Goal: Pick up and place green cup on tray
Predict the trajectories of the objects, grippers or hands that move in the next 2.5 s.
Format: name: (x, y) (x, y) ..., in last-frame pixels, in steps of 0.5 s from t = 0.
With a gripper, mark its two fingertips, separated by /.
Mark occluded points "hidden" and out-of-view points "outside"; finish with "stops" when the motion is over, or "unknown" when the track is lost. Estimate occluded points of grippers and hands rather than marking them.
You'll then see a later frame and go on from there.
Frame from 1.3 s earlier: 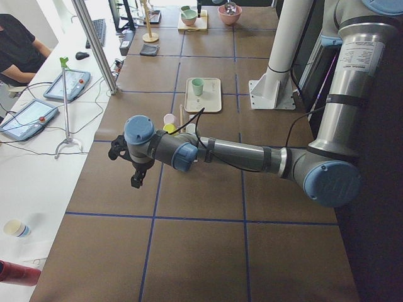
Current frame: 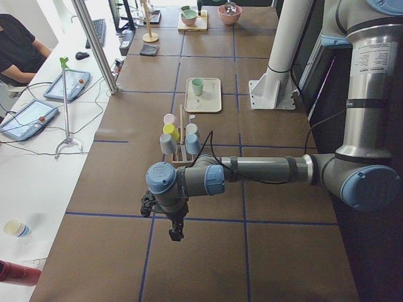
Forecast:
robot's right gripper: (202, 21)/(202, 18) (203, 19)/(203, 16) (202, 15)/(203, 12) (206, 6)/(207, 2) stops

